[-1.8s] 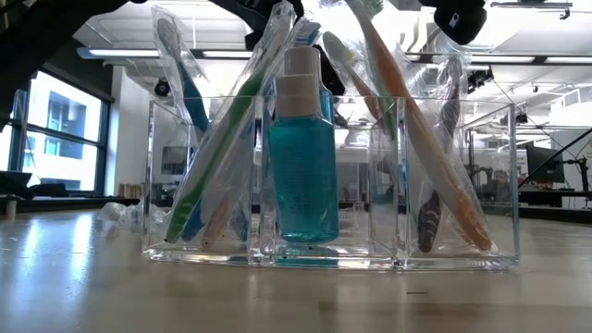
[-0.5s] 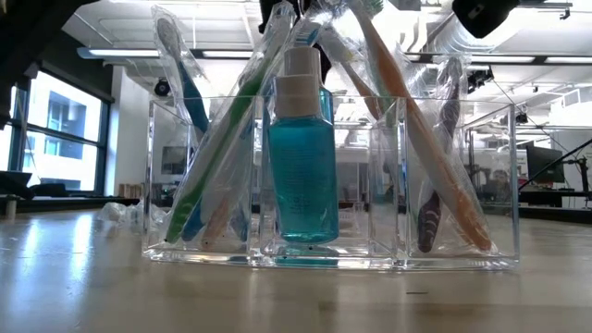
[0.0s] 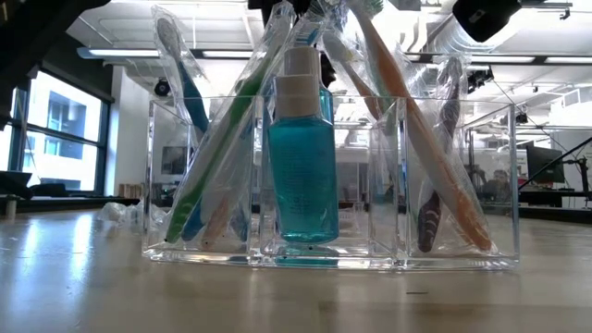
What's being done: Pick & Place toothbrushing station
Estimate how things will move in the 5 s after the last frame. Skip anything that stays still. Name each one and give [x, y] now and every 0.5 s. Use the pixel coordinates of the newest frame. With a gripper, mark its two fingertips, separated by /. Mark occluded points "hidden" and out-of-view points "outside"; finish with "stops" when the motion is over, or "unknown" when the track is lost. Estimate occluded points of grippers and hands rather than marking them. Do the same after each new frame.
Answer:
left gripper: [289, 87]/[324, 85] [296, 94]/[335, 93] [300, 100]/[340, 97] [302, 117]/[338, 114] [303, 129]/[334, 126] [302, 131]/[330, 129] [301, 134]/[326, 132] [297, 120]/[323, 118] [292, 103]/[319, 101] [272, 68]/[298, 64] outside

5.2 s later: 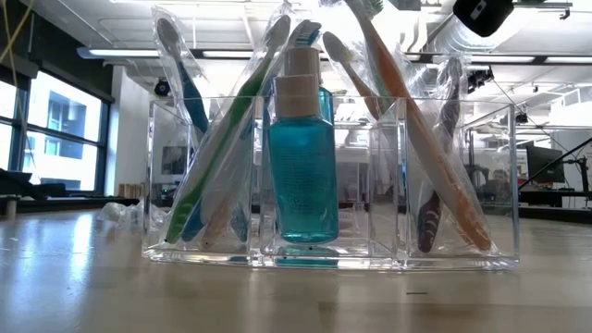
small blue mouthwash bottle: hidden hidden [278, 3] [285, 11] [296, 21] [304, 32] [306, 34] [308, 36] [307, 61] [297, 94] [287, 128]
blue mouthwash bottle with white cap: [303, 162] [303, 162] [303, 162] [303, 162] [314, 162] [329, 163] [329, 163] [331, 163] [330, 163] [323, 163] [316, 163]
clear acrylic organizer with toothbrushes: [331, 182] [331, 182] [331, 182] [331, 182] [331, 182] [331, 182] [331, 182] [333, 182] [332, 182] [321, 183] [310, 183]
left gripper: outside outside outside outside outside [273, 18]/[313, 10] [278, 21]/[316, 14] [284, 24]/[324, 11] [287, 51]/[329, 34] [278, 76]/[326, 60] [269, 101]/[323, 86]

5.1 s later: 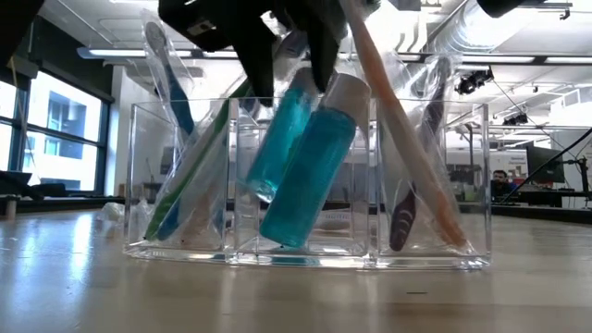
small blue mouthwash bottle: [285, 134] [286, 135] [287, 136] [287, 136] [287, 136] [287, 136] [287, 136] [288, 137] [288, 137] [309, 137] [309, 137]
blue mouthwash bottle with white cap: [314, 163] [314, 163] [314, 163] [314, 163] [314, 163] [314, 163] [316, 163] [317, 163] [317, 163] [347, 162] [347, 162]
clear acrylic organizer with toothbrushes: [308, 183] [308, 183] [308, 183] [308, 183] [308, 183] [308, 183] [308, 183] [308, 183] [308, 183] [332, 181] [332, 181]
left gripper: [267, 106]/[322, 92] [277, 86]/[331, 65] [284, 69]/[338, 44] outside outside outside outside [112, 74]/[198, 76] [94, 130]/[180, 124] [105, 164]/[185, 132] [107, 162]/[185, 131]
right gripper: outside outside outside outside outside outside outside [309, 36]/[315, 44] [311, 25]/[317, 34] [295, 44]/[302, 53] [315, 47]/[323, 55]

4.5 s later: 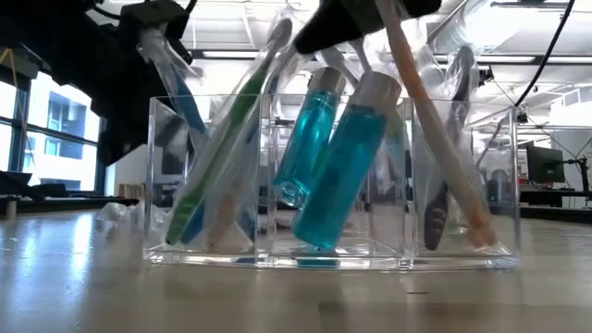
small blue mouthwash bottle: [309, 137] [309, 137] [307, 146] [302, 162] [301, 166] stops
left gripper: [105, 164]/[185, 132] [107, 162]/[185, 131] [110, 161]/[185, 130] [111, 161]/[185, 130] [113, 159]/[186, 127] [121, 115]/[200, 94] [138, 81]/[185, 63] [136, 90]/[168, 72] [120, 124]/[154, 109] [104, 158]/[141, 145] [100, 186]/[129, 174]
right gripper: [295, 44]/[302, 53] [315, 47]/[323, 55] [323, 63]/[332, 70] [319, 85]/[329, 92] [317, 47]/[325, 55] outside outside outside outside outside outside

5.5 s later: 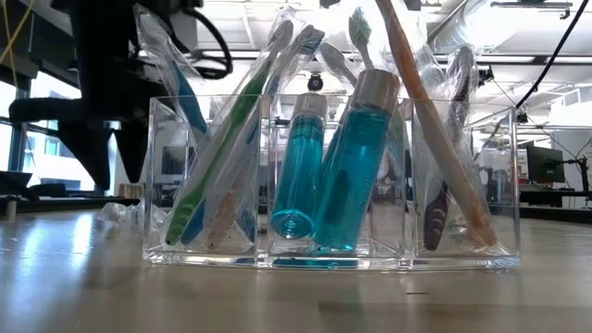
wrapped green and white toothbrush: [137, 217] [135, 216] [126, 216] [111, 214] [111, 105] [109, 19] hidden hidden [200, 64] [207, 102] [206, 116]
left gripper: [105, 192]/[135, 183] [100, 221]/[135, 213] [102, 220]/[121, 214] [96, 219]/[108, 213] [105, 105]/[116, 99] [119, 9]/[130, 6] outside outside outside [227, 46]/[217, 53] [229, 63]/[220, 74]

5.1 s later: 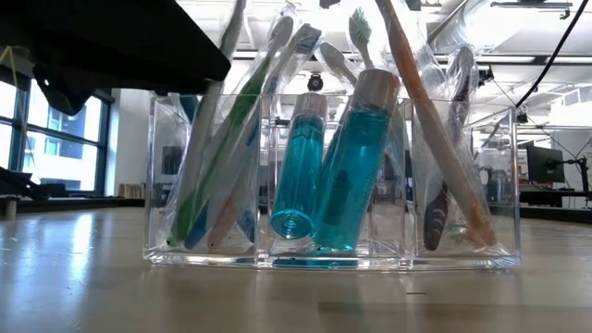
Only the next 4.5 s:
wrapped green and white toothbrush: [205, 118] [219, 118] [232, 118] [246, 118] stops
left gripper: [229, 67]/[220, 78] outside outside outside outside outside [185, 125]/[217, 120] [162, 136]/[199, 140] [161, 155]/[198, 158] [166, 168]/[202, 170]

